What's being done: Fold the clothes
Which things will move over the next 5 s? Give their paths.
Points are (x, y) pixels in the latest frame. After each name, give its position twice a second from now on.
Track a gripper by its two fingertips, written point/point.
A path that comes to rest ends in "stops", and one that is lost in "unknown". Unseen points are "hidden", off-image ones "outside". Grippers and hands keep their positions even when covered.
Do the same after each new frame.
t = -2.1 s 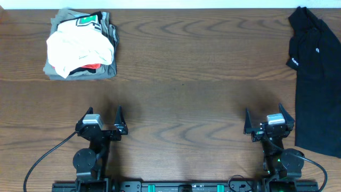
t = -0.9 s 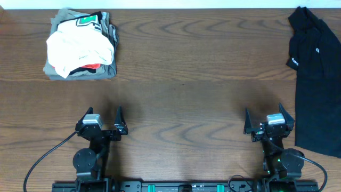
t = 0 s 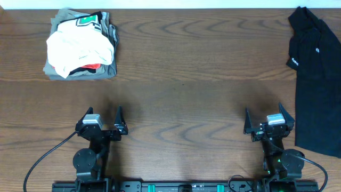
robot's left gripper: (93, 109)/(120, 107) (93, 109)/(120, 107) (93, 110)/(120, 108) (85, 92)/(114, 88) (92, 69)/(120, 65) (107, 74)/(131, 71) (112, 72)/(137, 70) (122, 70)/(147, 71) (127, 70)/(151, 72) stops
robot's right gripper: (246, 108)/(276, 103) (243, 109)/(273, 103) (245, 106)/(277, 99) (249, 76)/(282, 67) (243, 32)/(271, 28) (286, 31)/(312, 34) (328, 56)/outside (326, 58)/outside (321, 63)/(334, 67) (327, 67)/(332, 68) (331, 68)/(331, 68)

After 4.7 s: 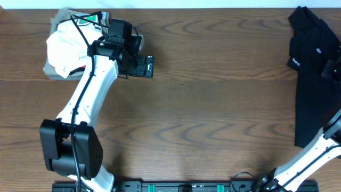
black polo shirt: (319, 85) (319, 85) (318, 84) (269, 79) (246, 76) (243, 75) (243, 75) (243, 75) (249, 71) (256, 68) (257, 68)
robot's left gripper: (127, 68)/(152, 70) (127, 68)/(152, 70) (125, 66)/(151, 68) (96, 64)/(124, 62) (94, 66)/(122, 65) (97, 70)/(124, 68) (112, 69)/(138, 69) (115, 68)/(140, 69) (123, 73)/(147, 75) (131, 83)/(153, 85) (153, 64)/(172, 71)
robot's right gripper: (330, 68)/(332, 69) (332, 61)/(332, 61) (282, 23)/(282, 23) (194, 24)/(194, 24) (162, 51)/(170, 48) (242, 58)/(262, 62) (284, 86)/(301, 97) (285, 101)/(285, 101) (301, 79)/(301, 79) (312, 56)/(313, 58) (291, 43)/(303, 51)

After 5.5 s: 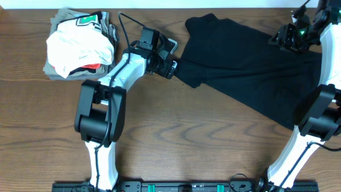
black polo shirt: (257, 68) (252, 69) (246, 70) (236, 73) (231, 75) (232, 75) (233, 76) (233, 76) (232, 75) (231, 75) (227, 82)
robot's left gripper: (163, 63)/(176, 70) (170, 65)/(172, 66) (161, 83)/(162, 83) (140, 83)/(141, 83) (141, 80)/(141, 80) (141, 80)/(141, 80) (141, 80)/(141, 80) (141, 79)/(141, 79) (141, 79)/(141, 79) (146, 91)/(146, 91) (154, 125)/(154, 125)
robot's right gripper: (269, 42)/(280, 47) (268, 45)/(276, 49) (270, 45)/(277, 48) (278, 49)/(290, 52) (264, 74)/(281, 79) (258, 118)/(271, 124) (271, 125)/(279, 131) (273, 130)/(281, 137) (274, 133)/(275, 134) (288, 127)/(288, 127) (309, 105)/(309, 105)

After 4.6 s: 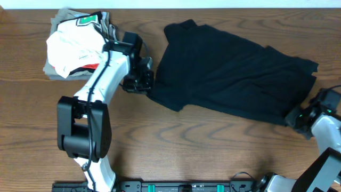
black polo shirt: (231, 75) (227, 83) (224, 89) (226, 91) (228, 92) (228, 92) (228, 92) (228, 92) (227, 94) (226, 97) (225, 100)
robot's left gripper: (149, 94)/(149, 94) (153, 133)/(154, 133) (155, 142)/(156, 142) (156, 132)/(159, 132) (158, 129)/(160, 129) (151, 128)/(166, 129) (157, 79)/(179, 83) (157, 49)/(177, 54) (155, 59)/(173, 66) (157, 85)/(157, 85) (149, 99)/(153, 100)
robot's right gripper: (295, 121)/(295, 121) (309, 105)/(309, 105) (305, 110)/(306, 110) (290, 130)/(290, 130) (302, 138)/(302, 138) (298, 121)/(311, 136) (297, 73)/(314, 82) (299, 41)/(317, 46) (294, 46)/(314, 50) (294, 45)/(314, 49) (287, 51)/(303, 56)

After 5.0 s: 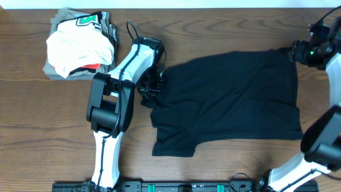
black polo shirt: (225, 100) (225, 100) (225, 100) (225, 100) (224, 101) (222, 104) (226, 108) stops
robot's left gripper: (149, 99)/(153, 100) (151, 66)/(161, 68) (161, 53)/(171, 55) (181, 71)/(191, 74) (178, 78)/(179, 78) (174, 84)/(175, 84) (179, 121)/(183, 125) (172, 100)/(186, 111) (154, 77)/(170, 82) (144, 74)/(161, 78) (142, 75)/(158, 78)
robot's right gripper: (287, 51)/(303, 56) (282, 50)/(296, 53) (275, 53)/(289, 56) (274, 54)/(289, 58) (273, 56)/(288, 60) (273, 57)/(288, 61) (273, 57)/(288, 61) (272, 57)/(288, 62) (258, 46)/(273, 48) (241, 46)/(254, 45) (248, 46)/(248, 46)

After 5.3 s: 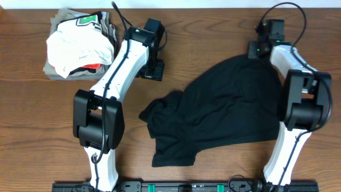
black polo shirt: (225, 109) (224, 107) (222, 108) (220, 108) (217, 107) (220, 110) (222, 112) stops
robot's left gripper: (138, 76)/(155, 78) (138, 75)/(155, 77) (147, 72)/(162, 75) (168, 84)/(182, 91) (173, 76)/(174, 76) (172, 100)/(173, 100) (162, 128)/(172, 133) (164, 98)/(179, 105) (159, 101)/(173, 106) (161, 110)/(162, 111) (166, 79)/(167, 79)
robot's right gripper: (256, 51)/(256, 51) (282, 42)/(282, 42) (269, 60)/(269, 60) (269, 59)/(269, 59) stops

